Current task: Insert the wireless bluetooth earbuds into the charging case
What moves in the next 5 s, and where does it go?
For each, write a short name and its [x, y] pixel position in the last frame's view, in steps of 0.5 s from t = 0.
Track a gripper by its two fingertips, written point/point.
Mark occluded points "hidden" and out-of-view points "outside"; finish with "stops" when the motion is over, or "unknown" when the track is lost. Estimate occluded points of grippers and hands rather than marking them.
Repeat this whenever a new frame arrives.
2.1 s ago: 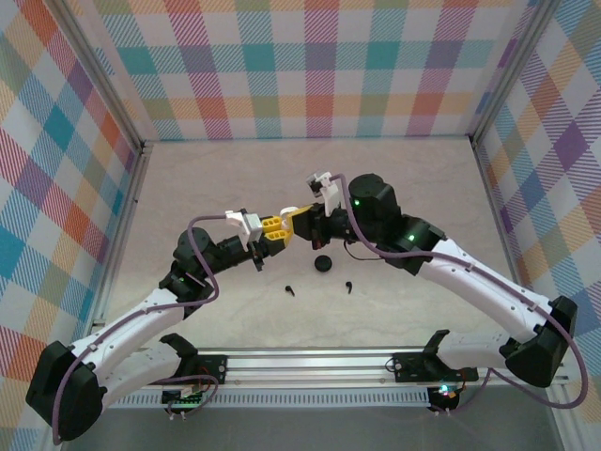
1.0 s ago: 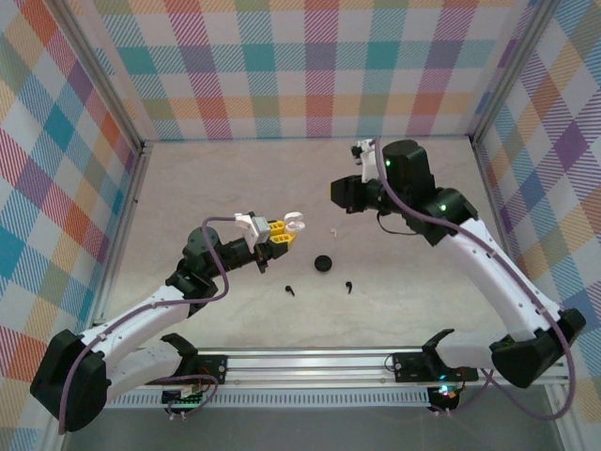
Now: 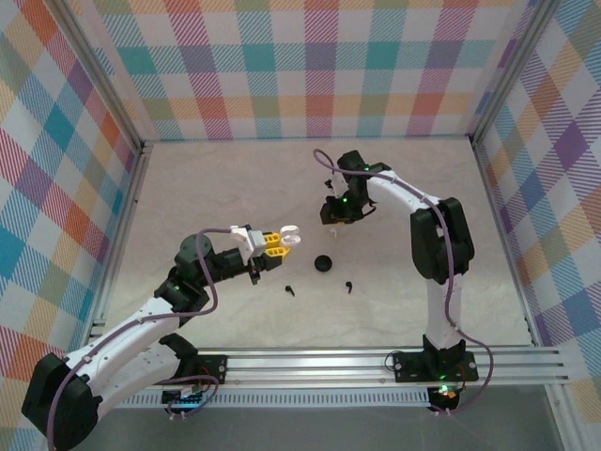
robot's right gripper: [325, 223]/[332, 222] [329, 228]/[337, 228] [328, 231]/[336, 232] [328, 222]/[335, 223] [330, 233]/[337, 235] [317, 242]/[324, 243] [323, 221]/[331, 221] [325, 228]/[332, 227] [324, 235]/[332, 232] [327, 234]/[333, 232] [330, 231]/[335, 230]

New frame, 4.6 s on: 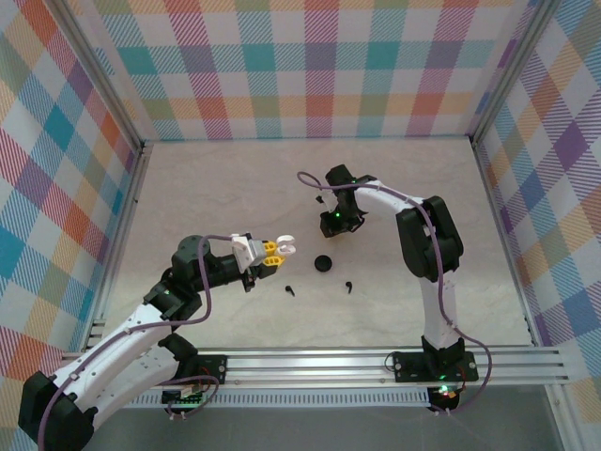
white charging case: [285, 246] [287, 245] [289, 243] [291, 228] [294, 217] [294, 215] [295, 215] [294, 214] [294, 213] stops
robot's left gripper: [282, 251]/[284, 257] [282, 252]/[284, 257] [286, 249]/[288, 254] [286, 231]/[289, 235] [291, 224]/[294, 228] [291, 221]/[294, 226] [294, 221]/[297, 225] [294, 220]/[297, 224] [294, 219]/[297, 223] [295, 217]/[298, 220] [297, 214]/[300, 218]
robot's right gripper: [328, 234]/[333, 232] [331, 229]/[336, 227] [334, 207]/[338, 205] [325, 199]/[330, 198] [309, 206]/[312, 205] [308, 205]/[311, 204] [303, 207]/[306, 207] [302, 207]/[305, 206] [300, 204]/[303, 204] stops

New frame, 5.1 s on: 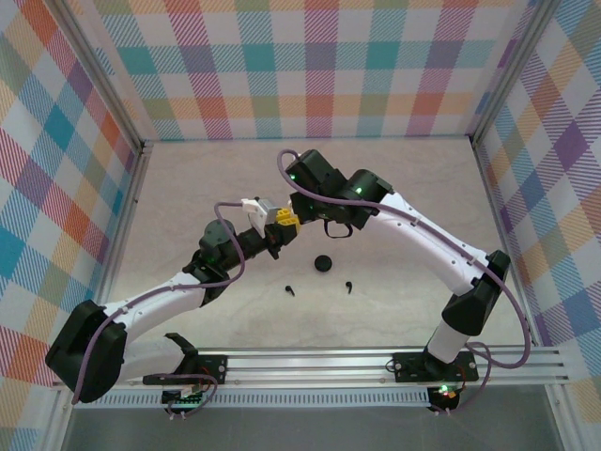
robot's right gripper: [302, 203]/[307, 201] [300, 204]/[307, 201] [298, 200]/[305, 198] [295, 202]/[303, 200] [293, 202]/[302, 199] [291, 204]/[300, 202] [300, 201]/[309, 200] [306, 192]/[317, 189] [304, 202]/[315, 199] stops

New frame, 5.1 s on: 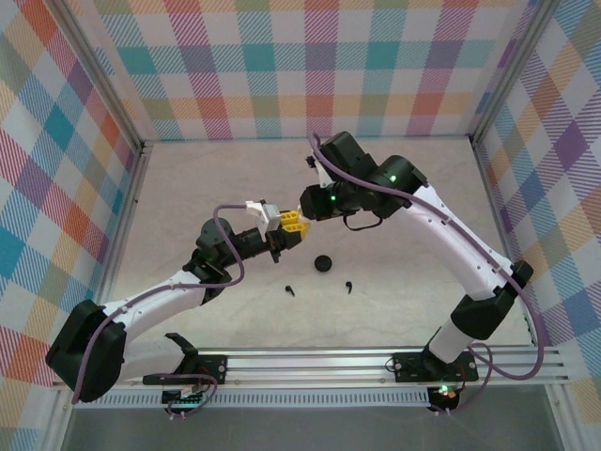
white charging case: [305, 212] [306, 212] [313, 211] [319, 210] [324, 208] [323, 207] [323, 205] [326, 196] [326, 195] hidden hidden
white earbud: hidden [310, 215] [317, 213] [323, 212] [329, 210] hidden hidden hidden hidden hidden hidden
robot's left gripper: [306, 220]/[308, 224] [306, 220]/[308, 224] [309, 221]/[311, 225] [318, 215]/[319, 220] [323, 216]/[324, 221] [325, 213]/[326, 217] [326, 211]/[327, 214] [323, 201]/[325, 203] [326, 204]/[327, 206] stops
robot's right gripper: [307, 206]/[317, 204] [311, 202]/[322, 201] [317, 205]/[324, 204] [326, 201]/[335, 200] [325, 191]/[332, 191] [319, 196]/[324, 196] [325, 196]/[331, 195] [334, 215]/[349, 194] [322, 220]/[334, 188] [322, 215]/[329, 193] [321, 213]/[326, 195]

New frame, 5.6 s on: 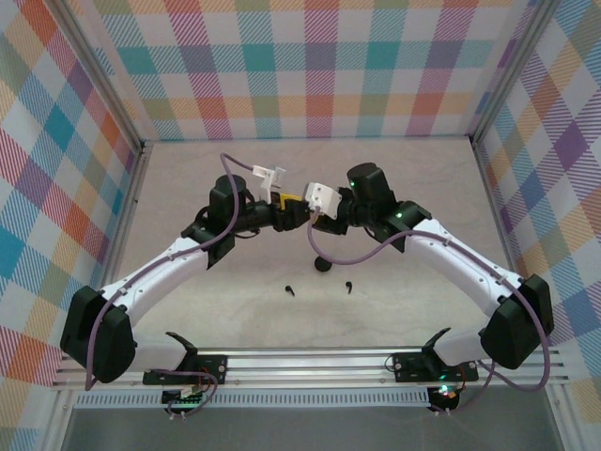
round black charging case: [323, 263] [323, 263] [323, 263] [323, 263] [323, 263] [323, 263] [324, 263] [326, 264] [328, 265] [334, 253] [332, 234]
robot's left gripper: [303, 201]/[315, 206] [250, 209]/[280, 207] [210, 240]/[243, 231] [207, 245]/[240, 236] [213, 246]/[244, 237] [246, 256]/[271, 250] [255, 255]/[279, 250] [256, 254]/[279, 250] [255, 253]/[278, 249] [269, 253]/[289, 253] [310, 246]/[326, 255]
robot's right gripper: [310, 217]/[314, 201] [296, 221]/[300, 208] [274, 235]/[278, 225] [275, 246]/[281, 235] [272, 235]/[282, 223] [321, 262]/[339, 253] [312, 262]/[331, 251] [312, 264]/[330, 256] [319, 264]/[332, 259] [326, 250]/[338, 248] [324, 225]/[336, 225]

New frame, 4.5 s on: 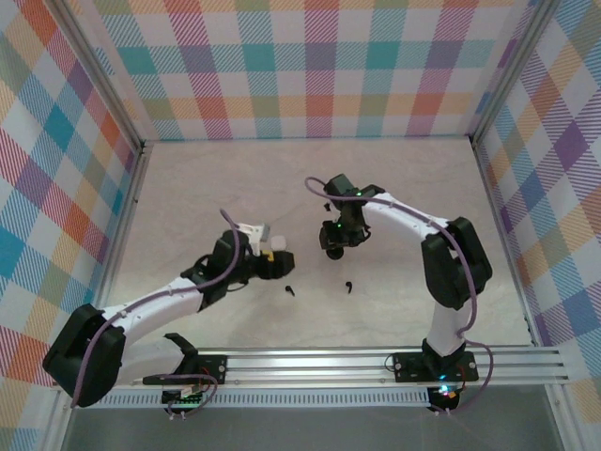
round black charging case: [334, 251] [332, 232] [332, 229] [328, 224] [325, 219] [323, 220] [321, 221] [323, 221] [327, 225] [326, 235] [325, 244]
robot's left gripper: [274, 256]/[294, 258] [312, 245]/[327, 253] [328, 228]/[339, 235] [337, 227]/[339, 229] [328, 221]/[330, 223] [327, 220]/[328, 224] [327, 227]/[327, 230] [323, 223]/[327, 236] [315, 235]/[317, 253] [322, 239]/[322, 254] [324, 239]/[324, 253]
robot's right gripper: [326, 247]/[338, 245] [324, 224]/[336, 224] [325, 219]/[337, 220] [326, 217]/[338, 218] [340, 201]/[355, 199] [330, 221]/[337, 214] [326, 218]/[326, 217] [328, 216]/[328, 214] [335, 229]/[336, 226] [328, 242]/[329, 239] [328, 242]/[328, 239]

